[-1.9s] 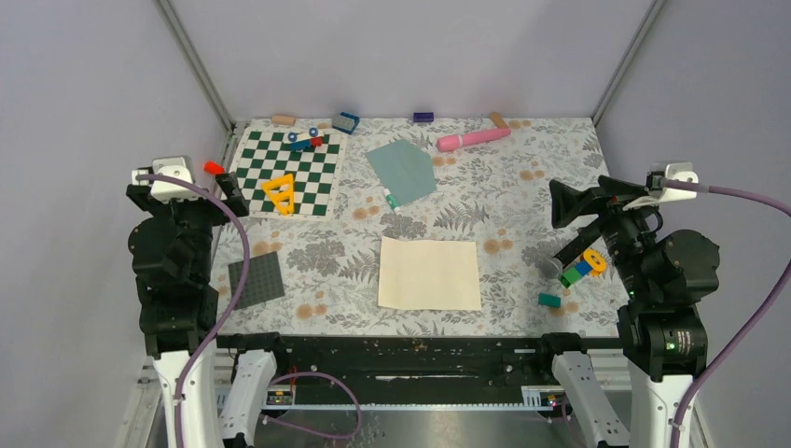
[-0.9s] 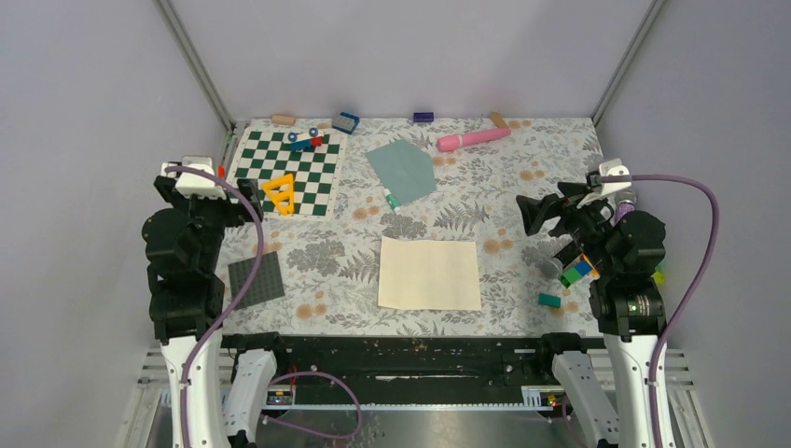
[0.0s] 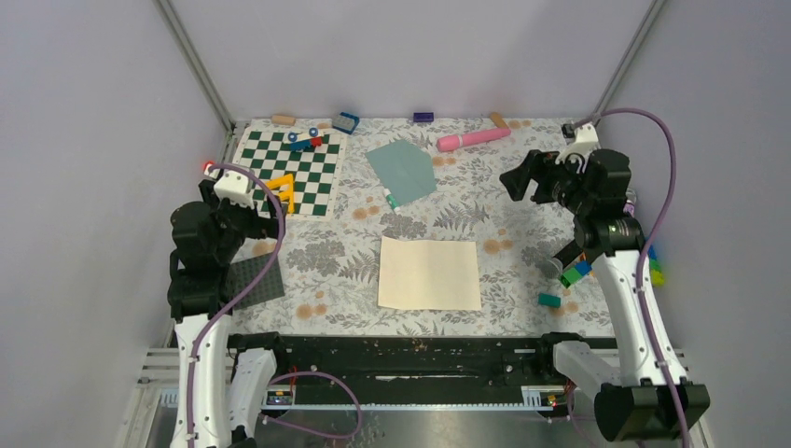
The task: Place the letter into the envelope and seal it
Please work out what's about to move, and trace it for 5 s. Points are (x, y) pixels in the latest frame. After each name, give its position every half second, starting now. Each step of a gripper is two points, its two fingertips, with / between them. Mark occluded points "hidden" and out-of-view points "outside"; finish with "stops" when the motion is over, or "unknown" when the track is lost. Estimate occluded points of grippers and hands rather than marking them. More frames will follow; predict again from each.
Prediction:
robot's right gripper: (501, 176)/(530, 173) (430, 179)/(455, 168) (377, 179)/(395, 167) (385, 204)/(400, 195) (388, 213)/(401, 205) (389, 210)/(398, 206) (392, 211)/(397, 209) (392, 209)/(398, 206) (400, 188)/(406, 185) (377, 223)/(382, 219) (370, 202)/(374, 196)

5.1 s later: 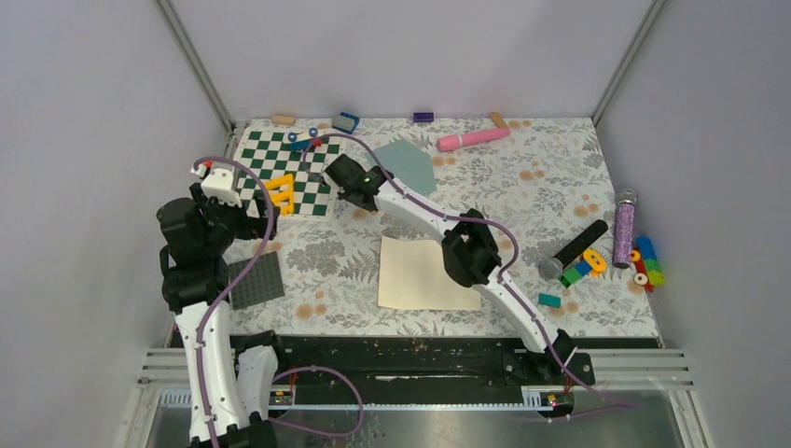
robot's left gripper: (238, 200)/(278, 206) (234, 201)/(274, 206) (233, 201)/(273, 206) (234, 201)/(273, 206) (233, 202)/(272, 206) (233, 202)/(272, 206) (233, 201)/(273, 206) (285, 205)/(316, 224) (347, 232)/(370, 248) (364, 250)/(385, 260) (377, 256)/(392, 262)
robot's right gripper: (374, 198)/(377, 192) (375, 182)/(375, 176) (372, 185)/(372, 171) (370, 185)/(370, 171) (367, 181)/(369, 165) (373, 138)/(380, 125) (422, 188)/(433, 164) (483, 275)/(493, 251) (495, 253)/(511, 232) (498, 247)/(515, 226) (498, 247)/(514, 226)

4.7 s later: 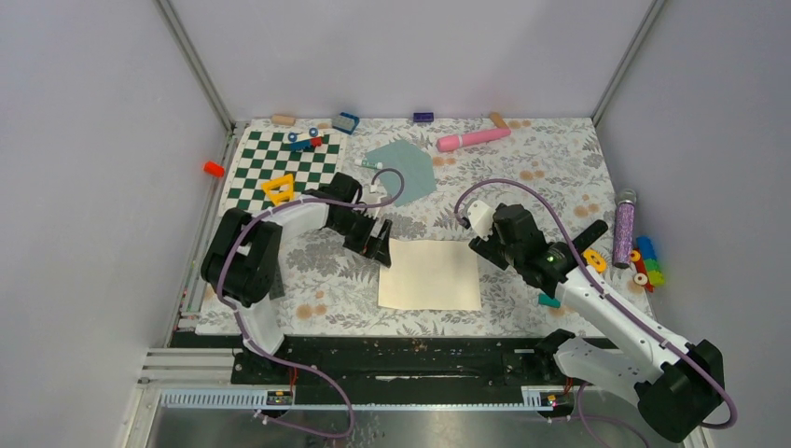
cream paper letter: (429, 274) (429, 274) (424, 274) (417, 227) (409, 192) (395, 168) (392, 164) (387, 162) (381, 160) (378, 158) (375, 158)
robot's left gripper: (371, 256)/(390, 264) (383, 260)/(390, 262) (386, 256)/(386, 256) (387, 215)/(387, 216) (392, 179)/(392, 179) (376, 157)/(376, 157) (372, 157)/(372, 156) (366, 157)/(366, 156) (361, 151)/(361, 151) (356, 148)/(356, 148) (354, 149)/(354, 149)
robot's right gripper: (498, 247)/(514, 226) (498, 247)/(514, 225) (495, 248)/(512, 226) (483, 239)/(502, 210) (461, 224)/(479, 187) (443, 237)/(460, 201) (425, 225)/(448, 194) (422, 215)/(449, 188) (416, 203)/(441, 178) (414, 193)/(435, 175) (412, 189)/(430, 173)

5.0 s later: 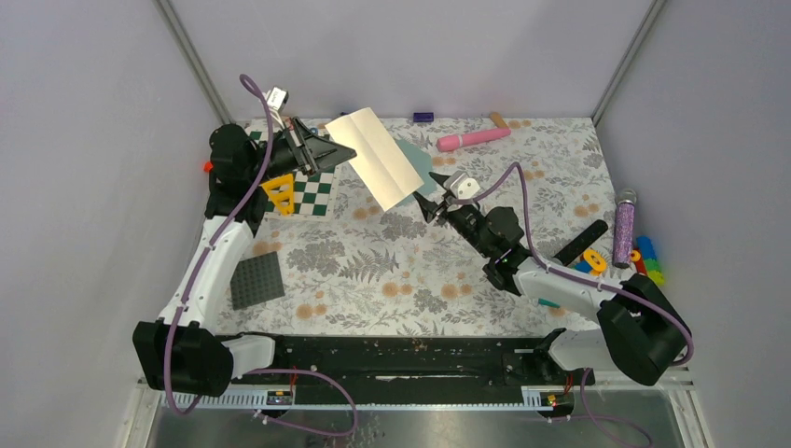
cream paper letter: (374, 158) (377, 158) (372, 206) (385, 262) (395, 283) (402, 291) (404, 286) (405, 282) (401, 262) (404, 260) (410, 275)
robot's left gripper: (354, 150)/(354, 150) (352, 154)/(354, 150) (298, 122)/(318, 124) (343, 149)/(363, 183) (379, 208)/(388, 242) (386, 238)/(388, 265) (391, 261)/(391, 268) (390, 263)/(390, 263) (386, 256)/(386, 256) (390, 250)/(390, 251) (395, 262)/(395, 262)
robot's right gripper: (412, 188)/(429, 172) (418, 175)/(418, 175) (419, 199)/(419, 199) (428, 240)/(428, 240) (434, 261)/(434, 261) (436, 262)/(436, 262) (438, 259)/(438, 259) (438, 258)/(438, 258) (447, 274)/(450, 232) (450, 269)/(455, 226) (438, 272)/(441, 244)

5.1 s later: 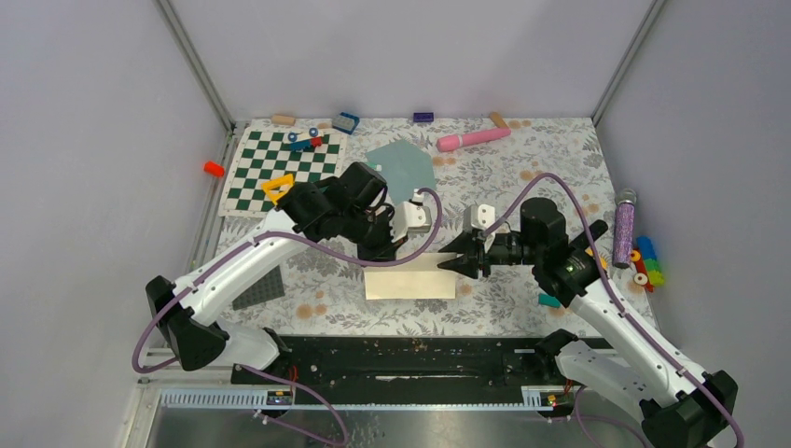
robot's left gripper: (395, 262)/(395, 262) (393, 255)/(395, 275) (425, 239)/(425, 271) (430, 256)/(430, 258) (411, 255)/(412, 257) (390, 249)/(391, 252) (369, 244)/(369, 246) (371, 224)/(376, 264) (392, 250)/(392, 256) (394, 257)/(394, 258) (398, 261)/(398, 262)
robot's right gripper: (438, 264)/(439, 251) (439, 261)/(439, 261) (441, 256)/(441, 256) (443, 258)/(443, 258) (445, 256)/(445, 256) (446, 256)/(446, 256) (447, 255)/(447, 255) (447, 255)/(447, 255) (447, 255)/(447, 255) (443, 264)/(445, 236) (421, 266)/(419, 240)

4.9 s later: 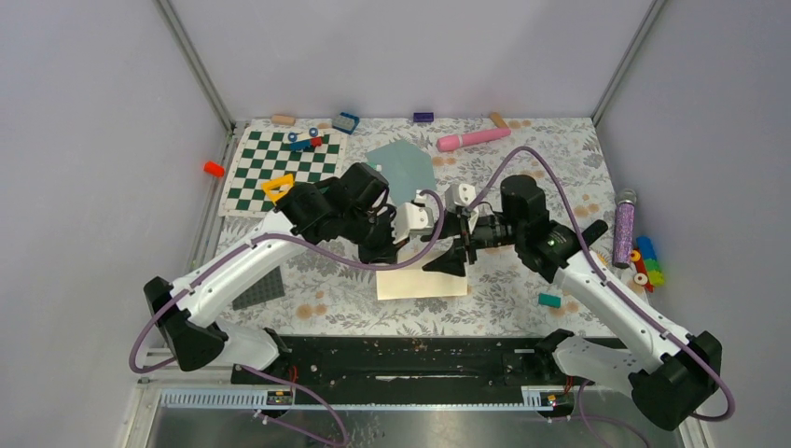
cream paper letter: (421, 272) (425, 272) (423, 270) (416, 275) (411, 278) (403, 280) (394, 282) (395, 283) (399, 282) (401, 280) (410, 258)
robot's left gripper: (397, 262)/(397, 262) (400, 261)/(400, 261) (399, 260)/(399, 260) (392, 260)/(392, 261) (391, 262)/(391, 262) (378, 266)/(378, 266) (369, 268)/(369, 268) (368, 269)/(368, 269) (377, 269)/(377, 270) (380, 267)/(380, 267) (355, 218)/(367, 256)
robot's right gripper: (422, 266)/(420, 239) (417, 257)/(416, 240) (421, 253)/(421, 252) (429, 260)/(429, 260) (433, 261)/(433, 261) (438, 260)/(438, 260) (445, 254)/(445, 254) (444, 272)/(444, 235) (427, 272)/(426, 243) (427, 263)/(427, 263) (440, 248)/(440, 248)

